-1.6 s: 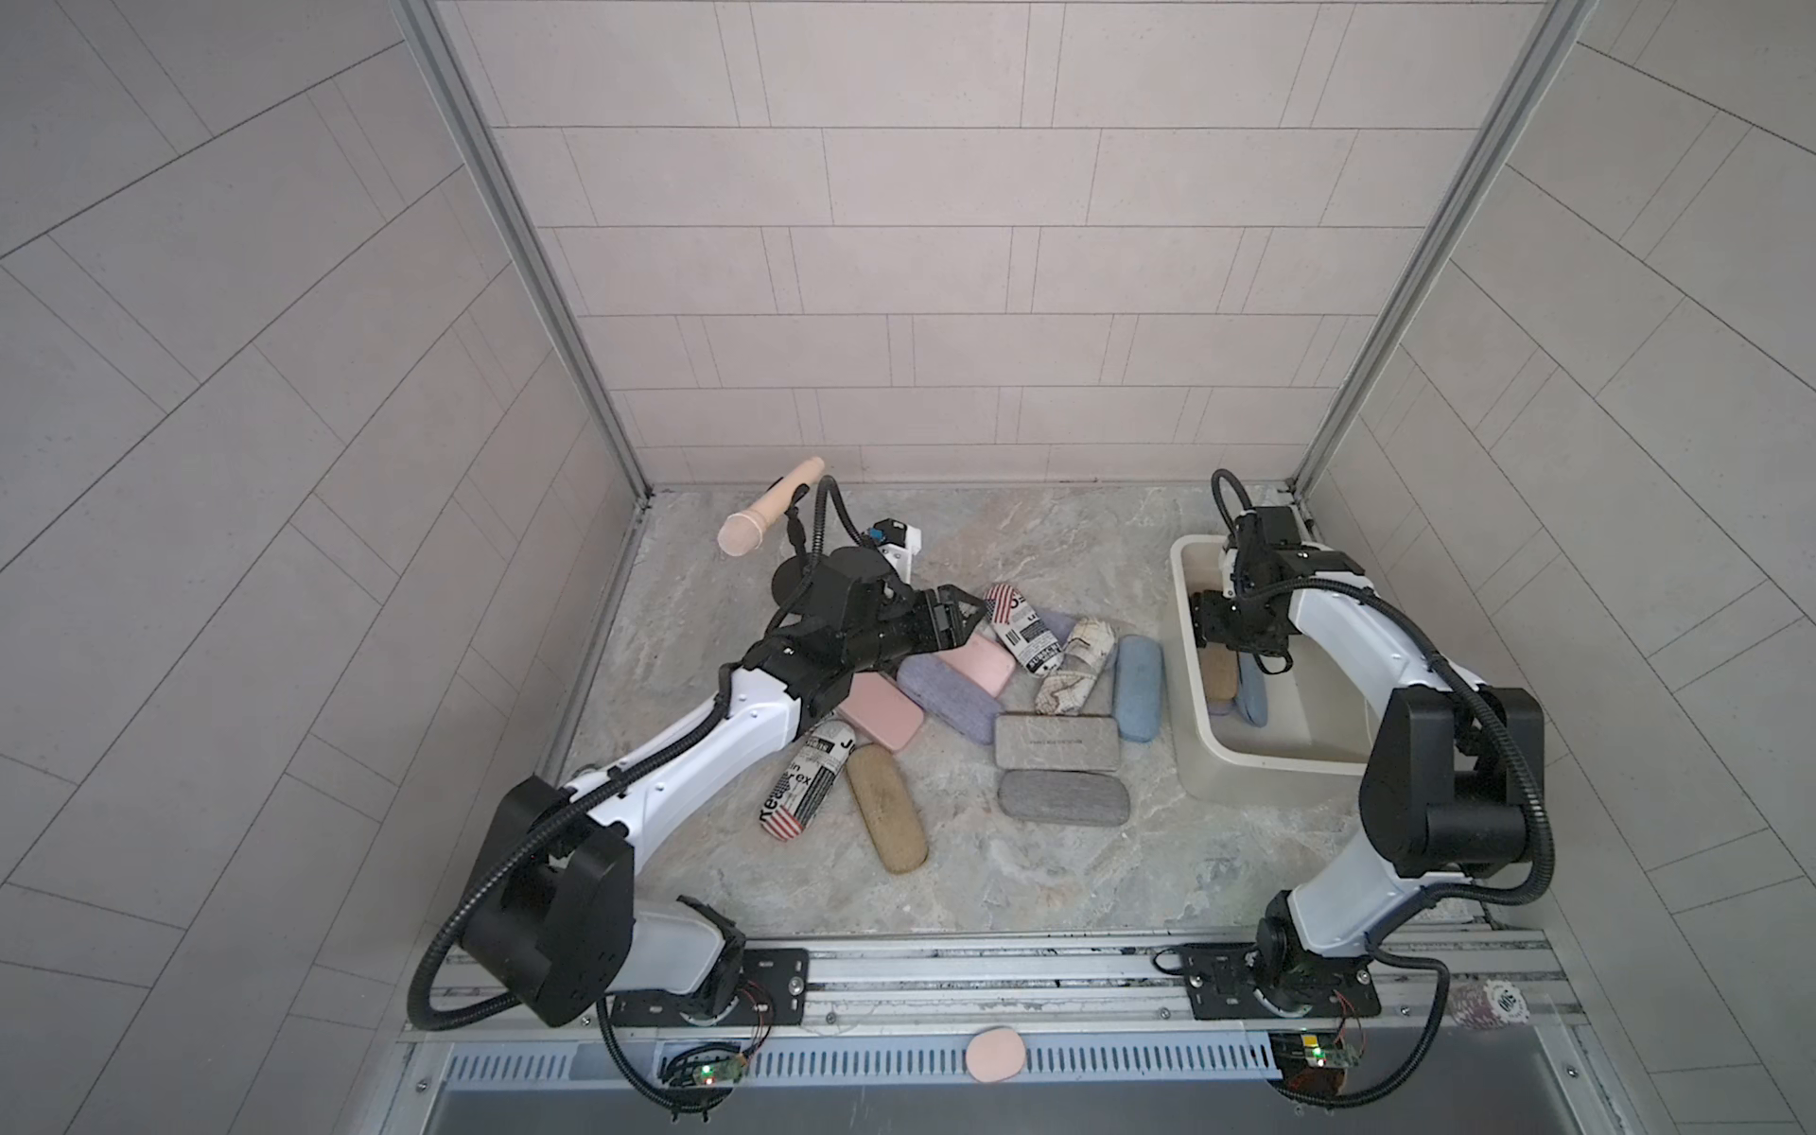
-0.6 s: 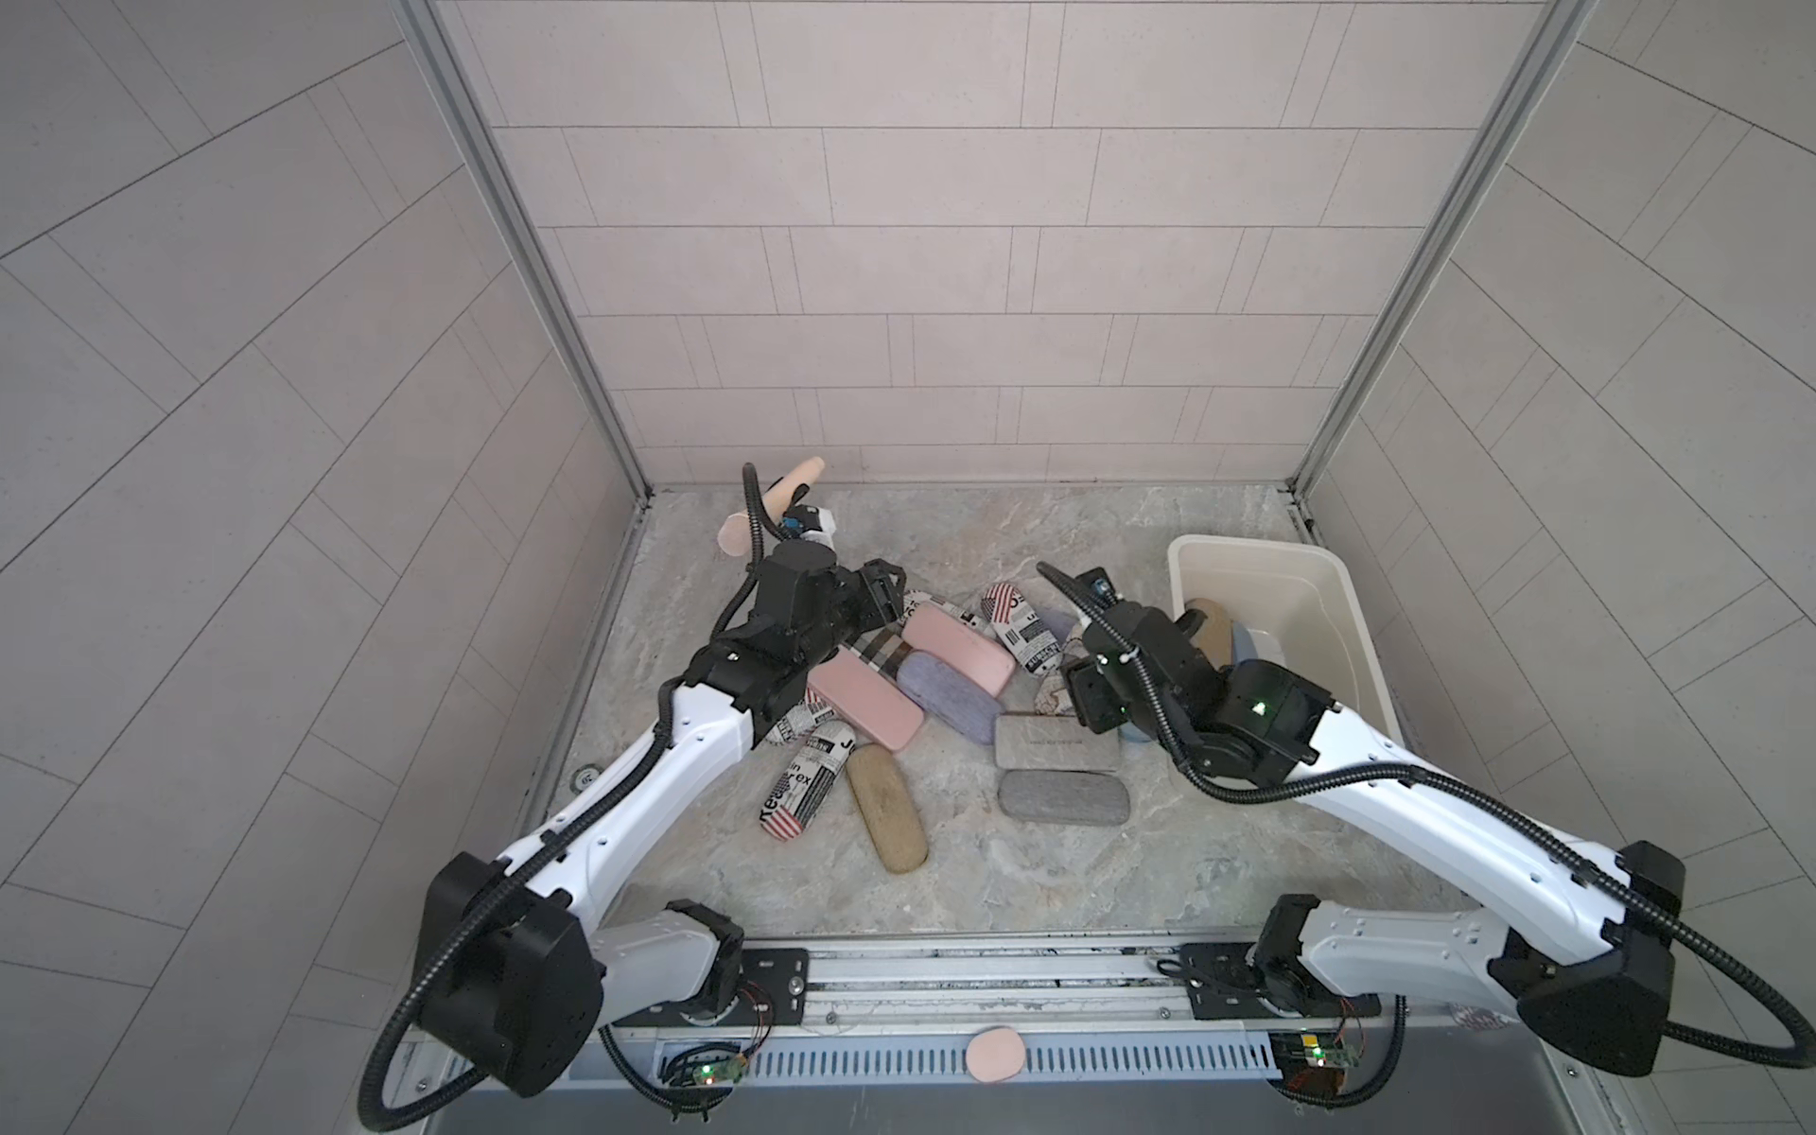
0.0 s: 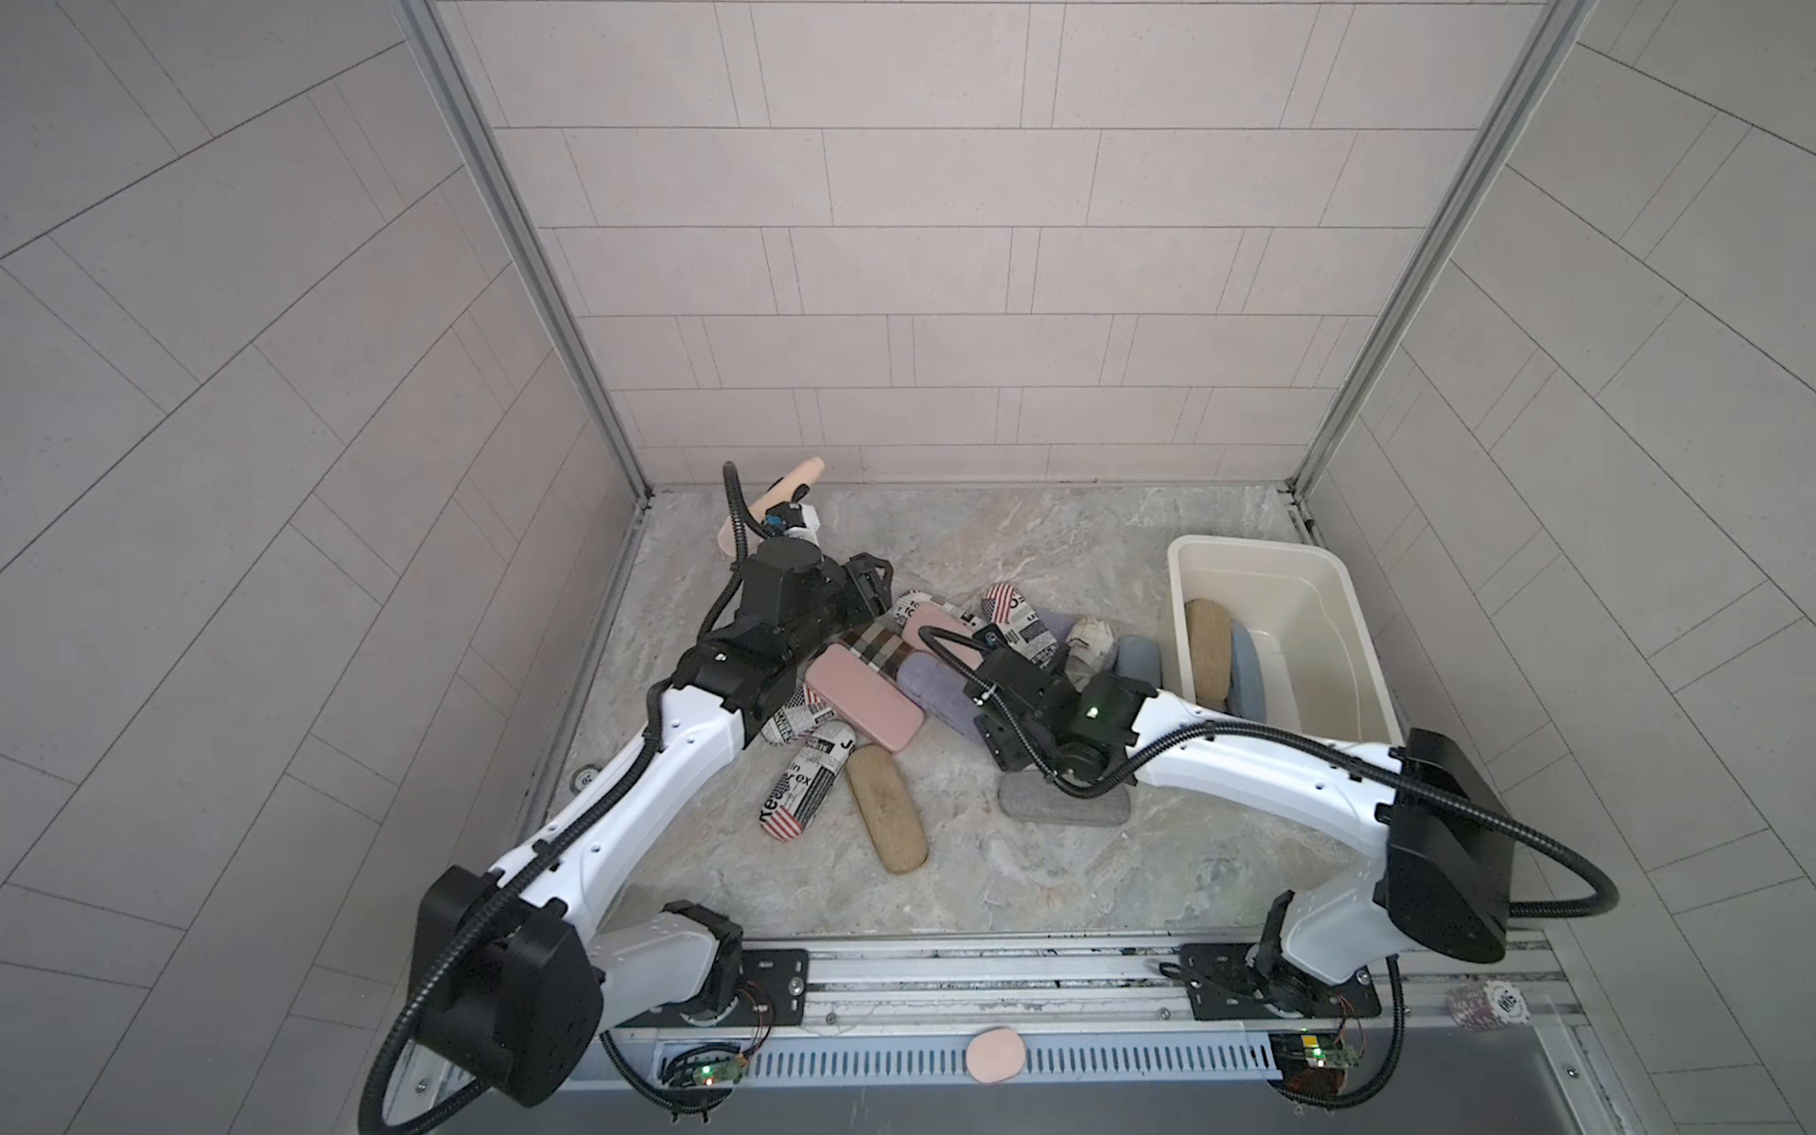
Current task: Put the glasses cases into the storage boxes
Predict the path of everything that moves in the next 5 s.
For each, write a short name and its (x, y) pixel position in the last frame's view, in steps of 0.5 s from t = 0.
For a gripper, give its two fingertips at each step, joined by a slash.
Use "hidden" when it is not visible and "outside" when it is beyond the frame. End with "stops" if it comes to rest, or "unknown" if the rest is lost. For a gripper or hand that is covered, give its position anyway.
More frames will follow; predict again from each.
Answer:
lavender fabric glasses case: (950, 695) (950, 695) (949, 695) (945, 693) (943, 683) (942, 672) (968, 641) (1067, 593) (1191, 620) (1266, 641) (1273, 658)
left gripper: (891, 567)/(882, 604) (886, 560)/(877, 599) (883, 556)/(875, 596) (886, 555)/(877, 595) (887, 547)/(878, 588) (888, 539)/(880, 582) (899, 545)/(885, 587) (945, 565)/(928, 602) (970, 581)/(949, 618) (985, 590)/(962, 627) (985, 590)/(962, 627)
right gripper: (993, 752)/(1021, 707) (965, 741)/(995, 698) (948, 733)/(979, 692) (948, 728)/(980, 692) (949, 721)/(982, 688) (950, 715)/(985, 684) (970, 692)/(1007, 667) (1064, 644)/(1101, 627) (1174, 642)/(1218, 636) (1238, 640)/(1287, 639) (1231, 633)/(1284, 632)

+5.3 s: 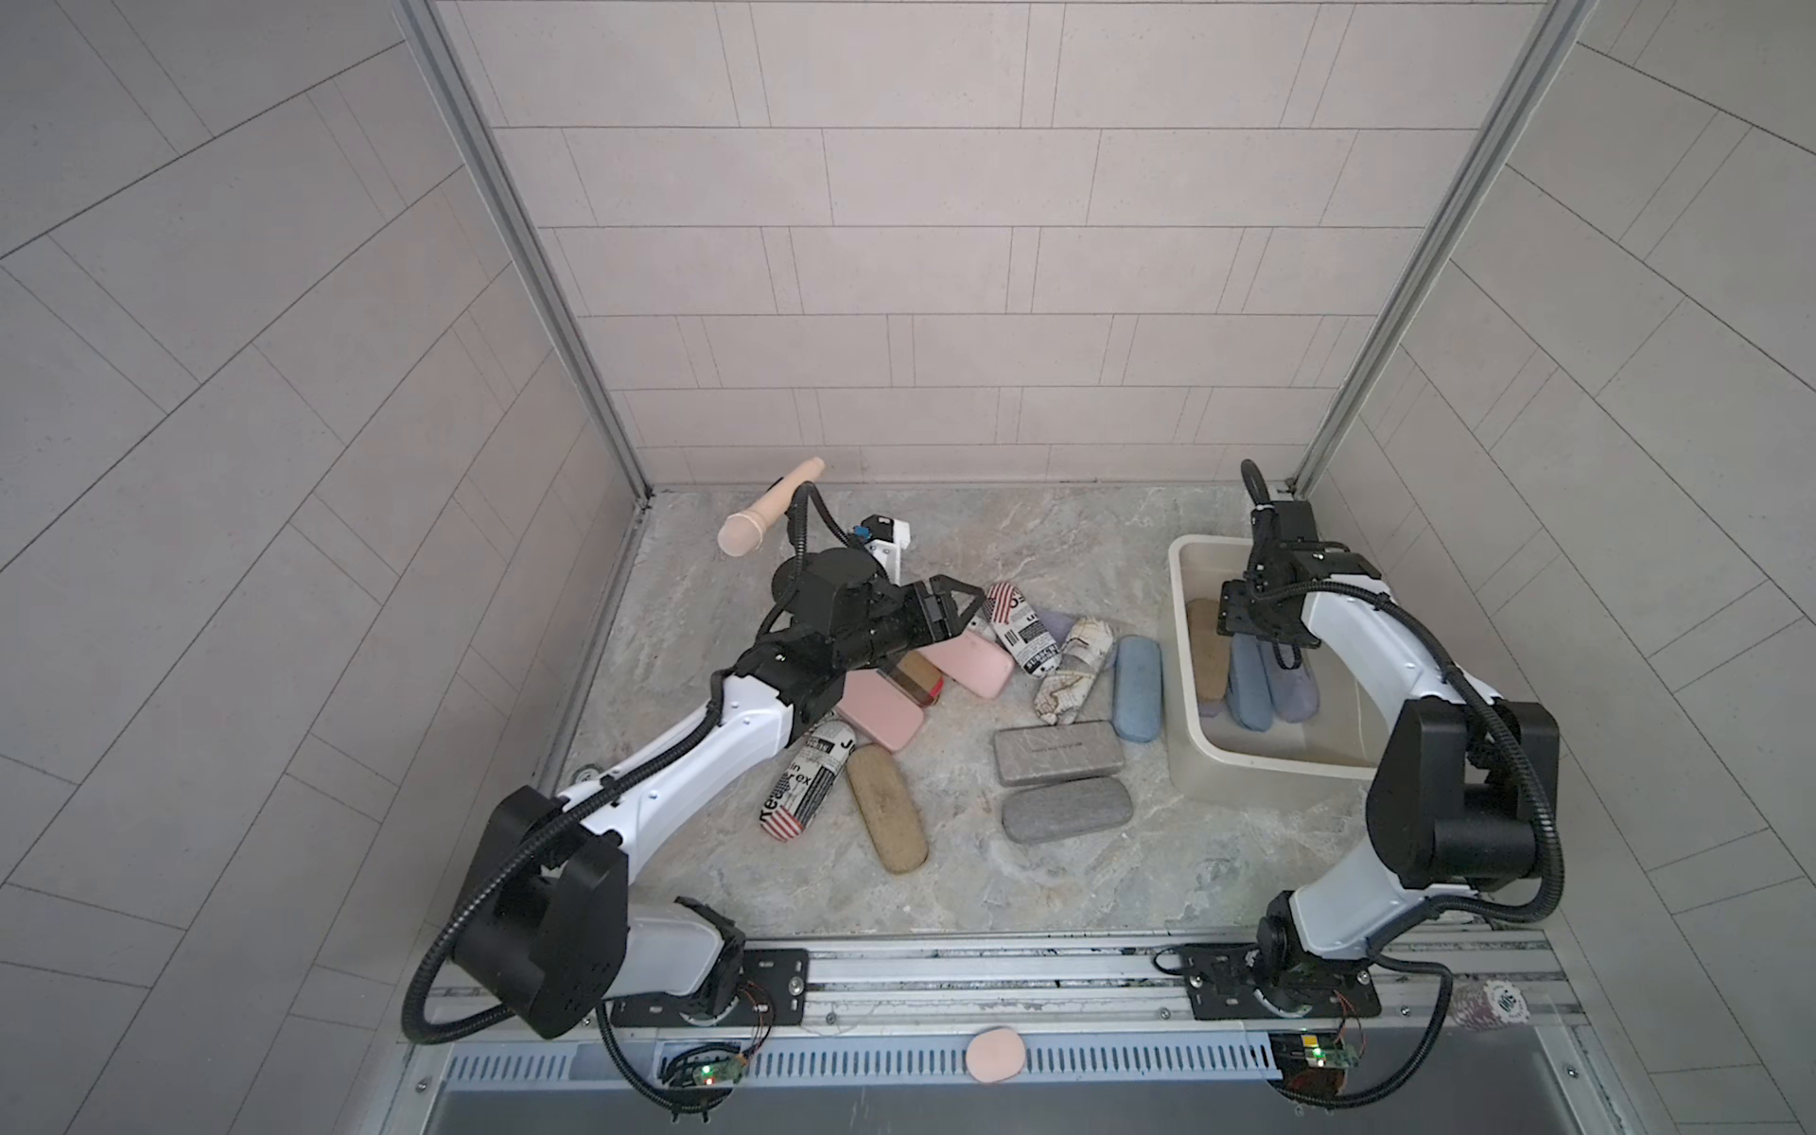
left gripper: (985, 590)/(962, 627) (973, 590)/(953, 627) (925, 576)/(914, 615) (890, 564)/(884, 604) (884, 560)/(878, 600) (875, 556)/(869, 596) (877, 556)/(872, 596) stops
right gripper: (1226, 624)/(1283, 627) (1169, 619)/(1220, 616) (1088, 677)/(1130, 657) (1018, 726)/(1058, 694) (952, 785)/(990, 752) (885, 850)/(926, 819) (872, 858)/(917, 830) (875, 859)/(919, 833) (901, 865)/(942, 838) (928, 871)/(968, 843) (925, 858)/(965, 829)

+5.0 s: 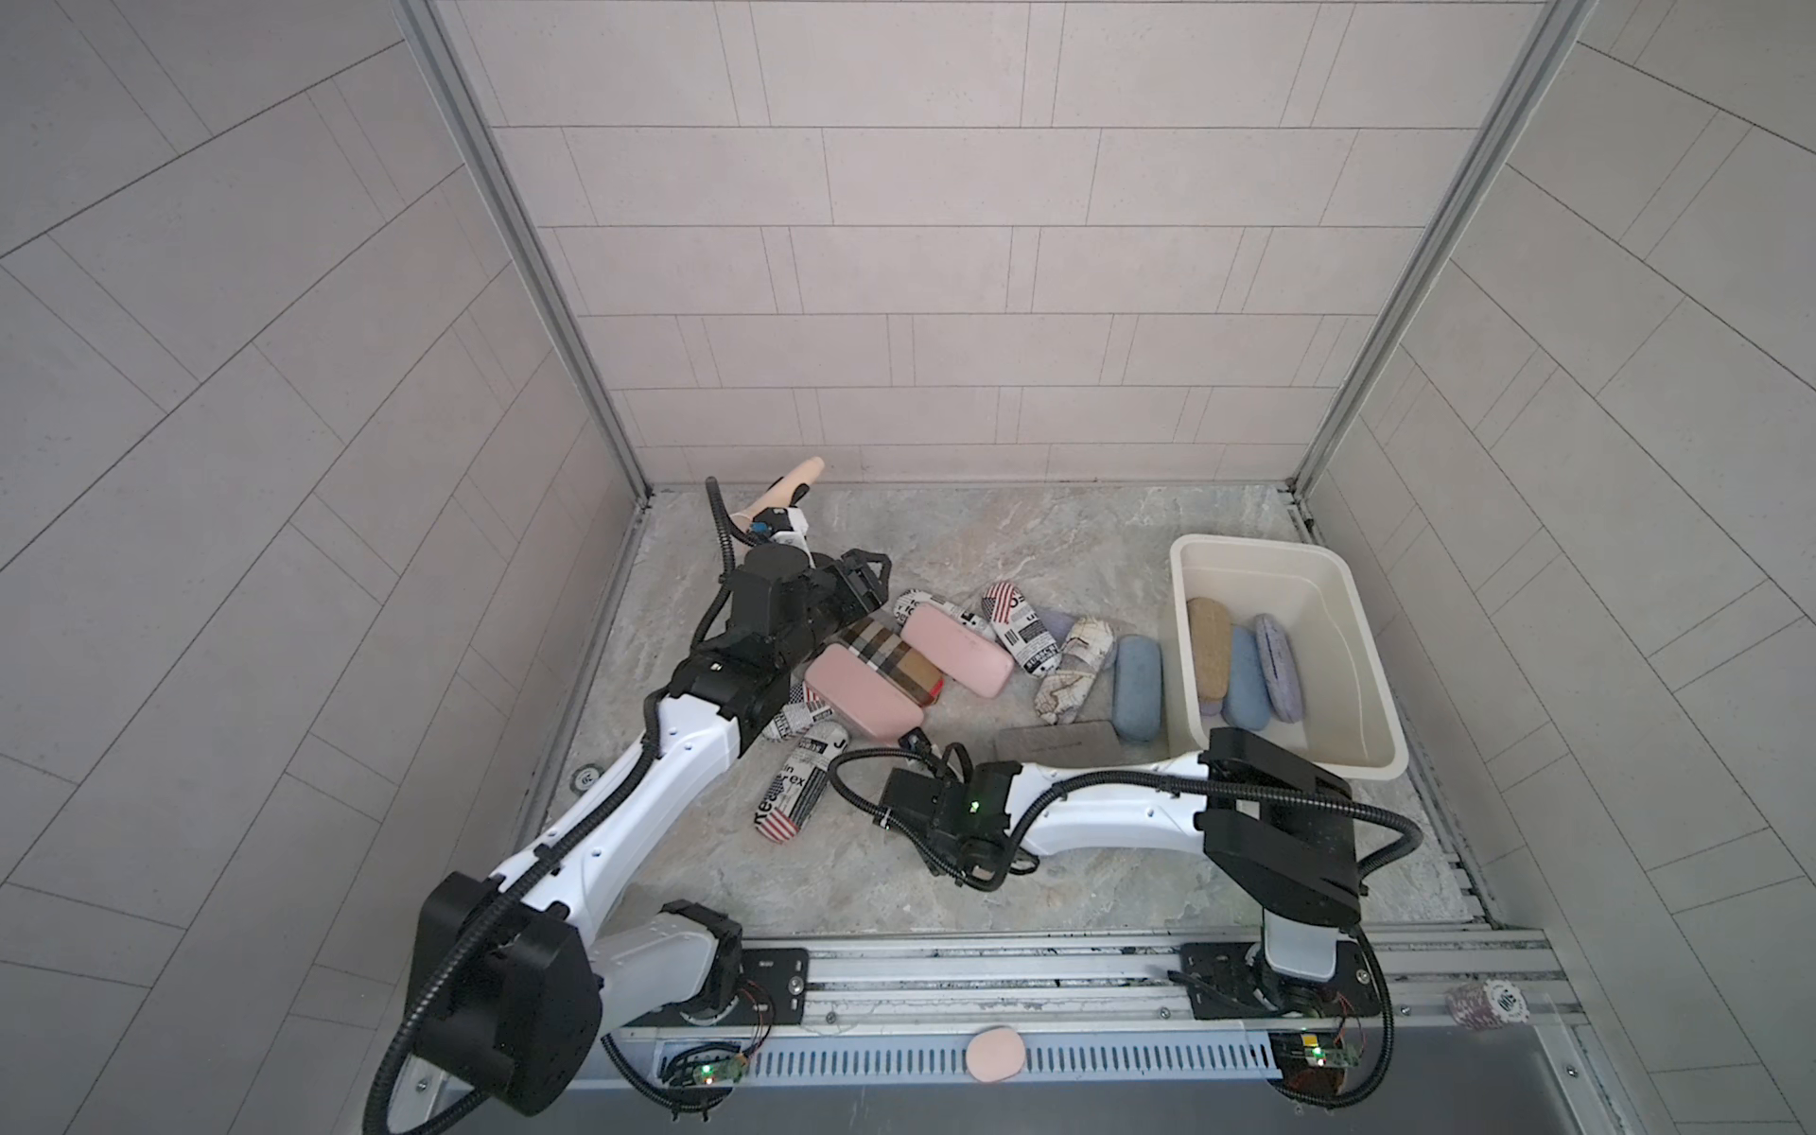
tan fabric glasses case: hidden hidden (1016, 715) (1164, 652) (1267, 618) (1282, 641) (1288, 663) (1259, 659) stops
right gripper: (925, 857)/(965, 829) (934, 854)/(973, 826) (1004, 743)/(1047, 724) (1142, 670)/(1190, 662) (1238, 626)/(1290, 625) (1251, 638)/(1302, 636) (1244, 636)/(1303, 638) (1203, 620)/(1257, 620) (1092, 674)/(1135, 658) (1041, 676)/(1083, 652) (1012, 678)/(1057, 648)

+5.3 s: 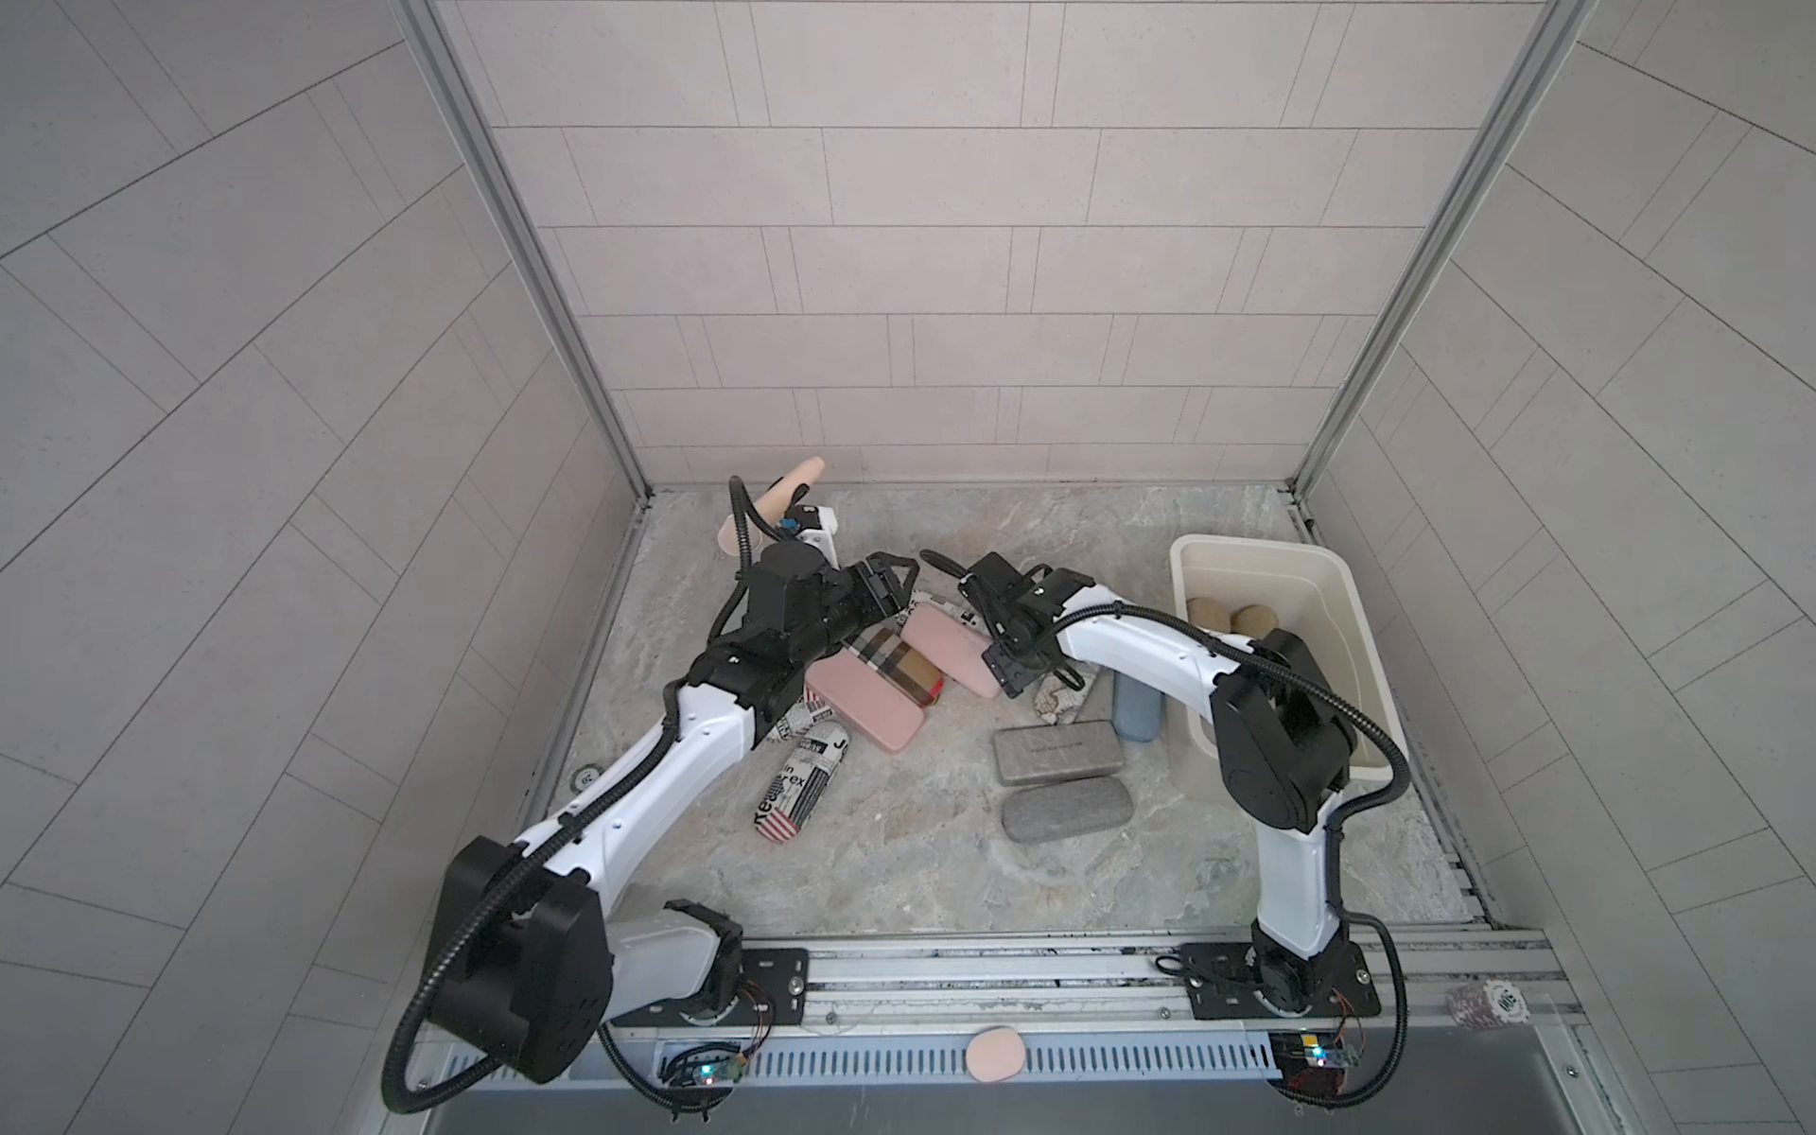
flag and newsprint glasses case: hidden hidden hidden hidden hidden (1233, 556) (1222, 613) (1214, 625) stops
right gripper: (1007, 681)/(1056, 650) (1013, 678)/(1056, 650) (1016, 672)/(1055, 648) (1025, 662)/(1062, 640) (1083, 642)/(1122, 625) (1214, 634)/(1257, 630) (1204, 657)/(1248, 654) (1180, 650)/(1227, 646) (1161, 640)/(1212, 635) (1090, 670)/(1136, 653) (1050, 753)/(1088, 724)

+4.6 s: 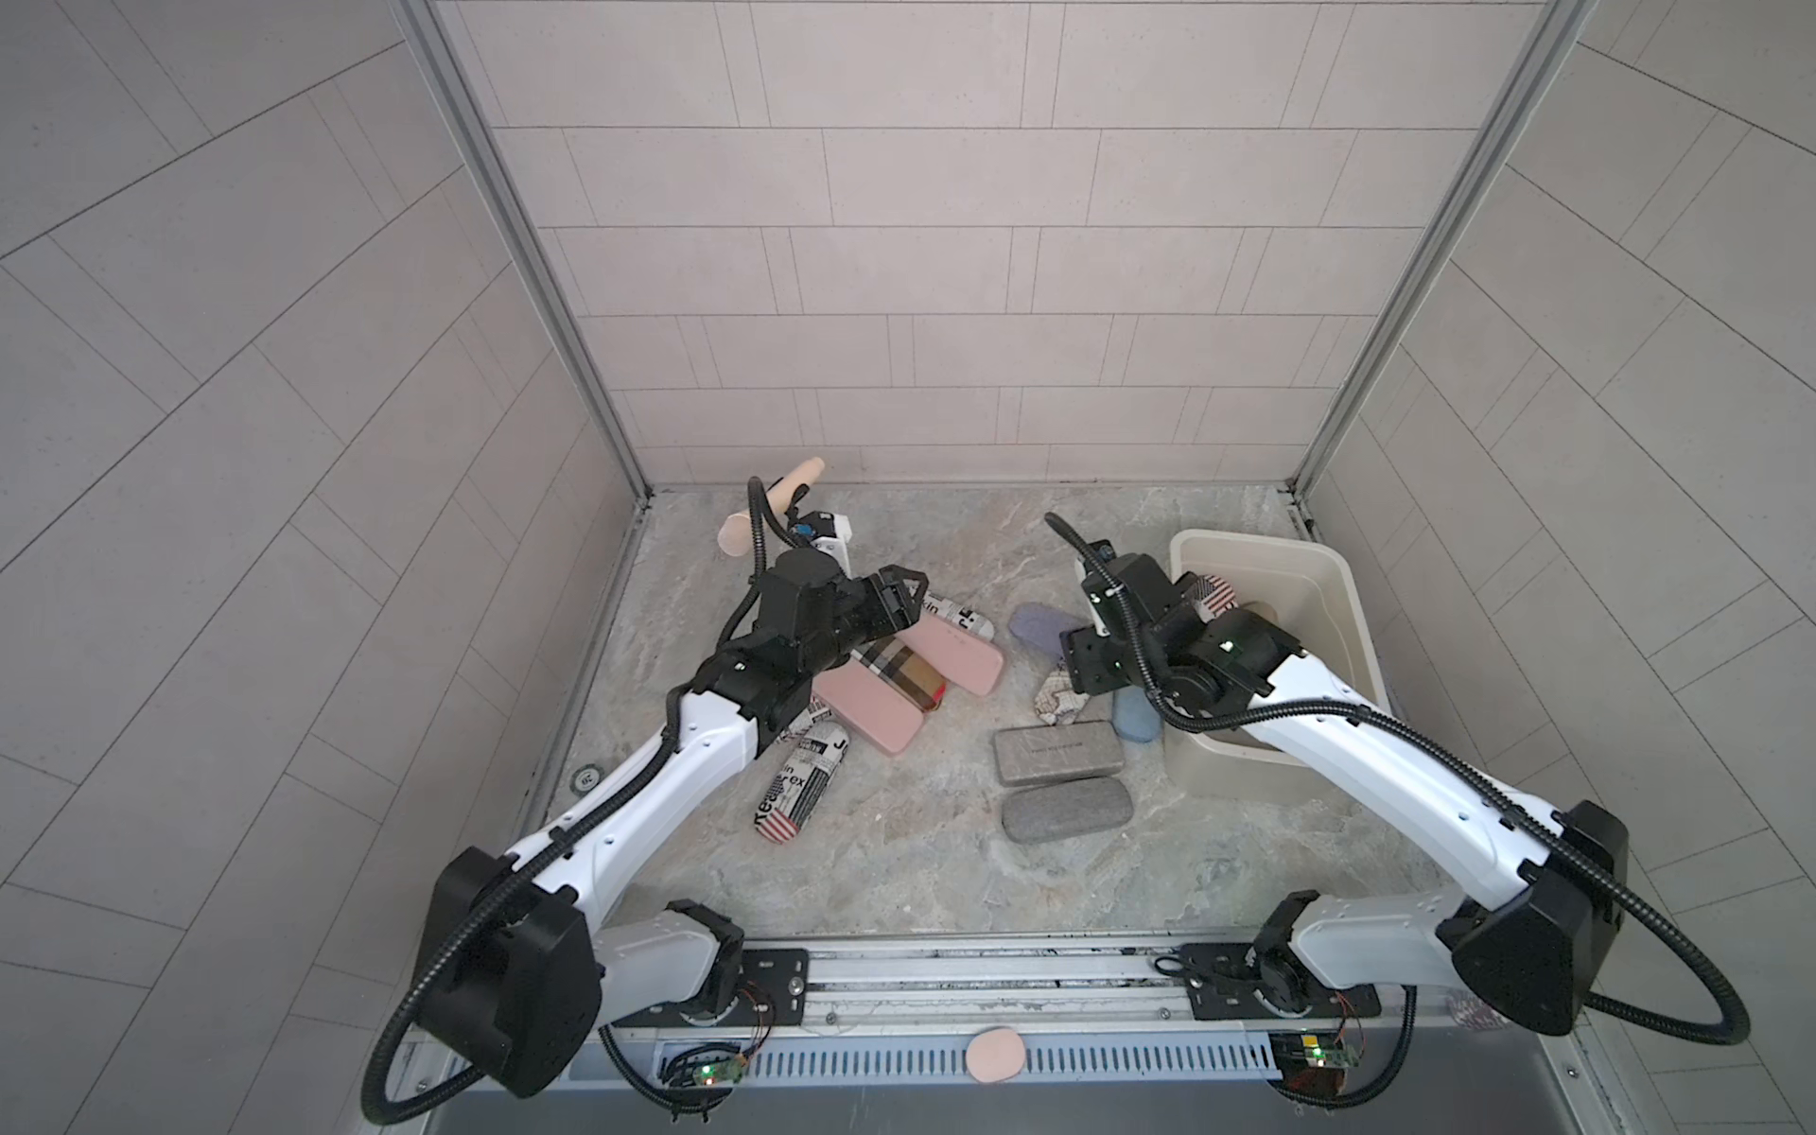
gray rounded glasses case: (1067, 809) (1067, 809) (1067, 809) (1067, 809) (1060, 854) (1054, 860) (1053, 860) (1056, 861) (1060, 854) (1068, 792) (1165, 667)
left gripper: (928, 579)/(917, 616) (899, 565)/(894, 604) (880, 636)/(871, 672) (897, 559)/(888, 599) (892, 568)/(883, 608) (905, 570)/(892, 610) (917, 575)/(901, 612) (922, 577)/(905, 614) stops
right gripper: (1073, 678)/(1118, 658) (1044, 772)/(1081, 741) (1073, 854)/(1107, 817) (1044, 865)/(1078, 829) (1018, 828)/(1055, 795) (1040, 847)/(1082, 823) (1042, 845)/(1090, 840) (1036, 846)/(1085, 844) (1031, 842)/(1082, 838) (1036, 792)/(1087, 781) (1129, 656)/(1182, 647)

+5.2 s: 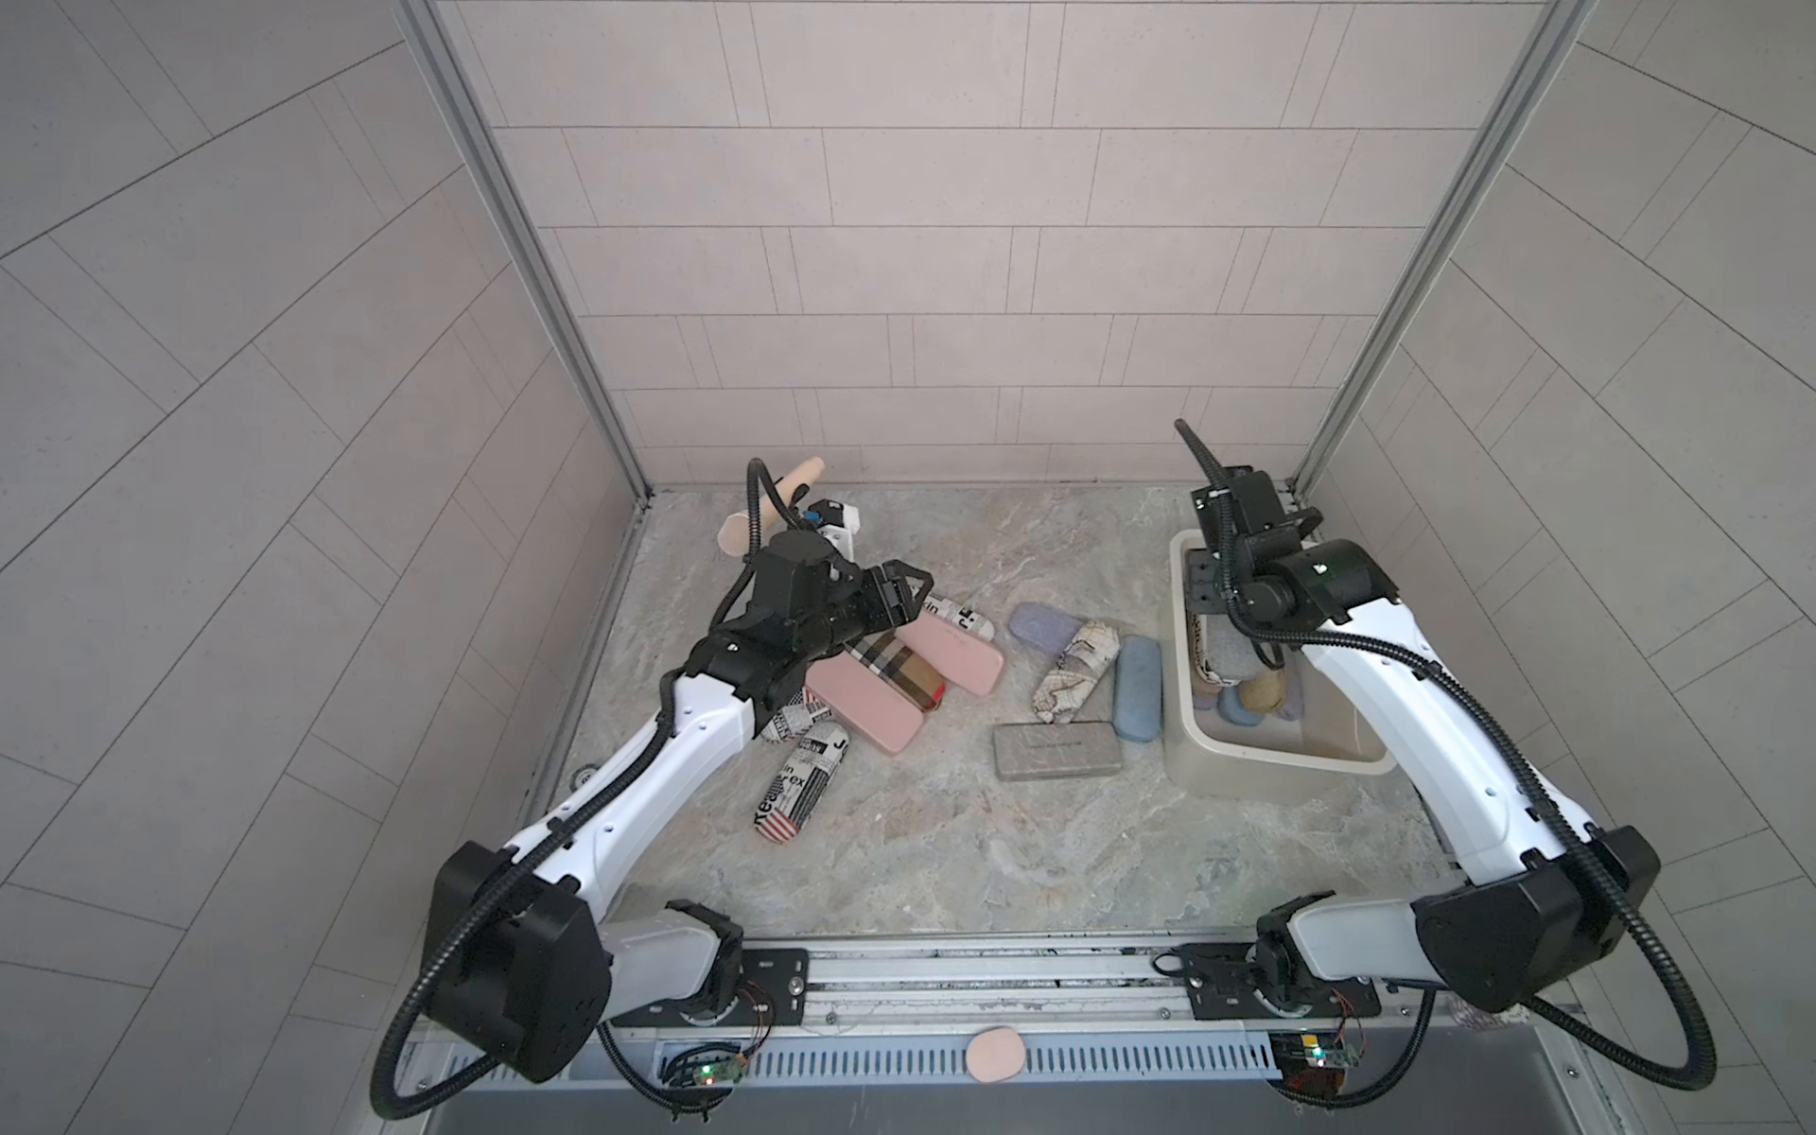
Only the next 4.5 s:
gray rounded glasses case: (1229, 619) (1305, 650) stops
gray rectangular glasses case: (1056, 752) (1056, 752) (1056, 752) (1056, 752) (1056, 752) (1056, 752) (1052, 759) (1041, 792) (1066, 809) (1078, 817)
right gripper: (1192, 596)/(1246, 590) (1268, 627)/(1322, 627) (1254, 607)/(1314, 607) (1217, 599)/(1271, 596) (1093, 681)/(1140, 670) (1003, 732)/(1045, 712) (988, 777)/(1031, 757) (1009, 833)/(1054, 812) (1043, 840)/(1090, 831) (1055, 838)/(1103, 845)

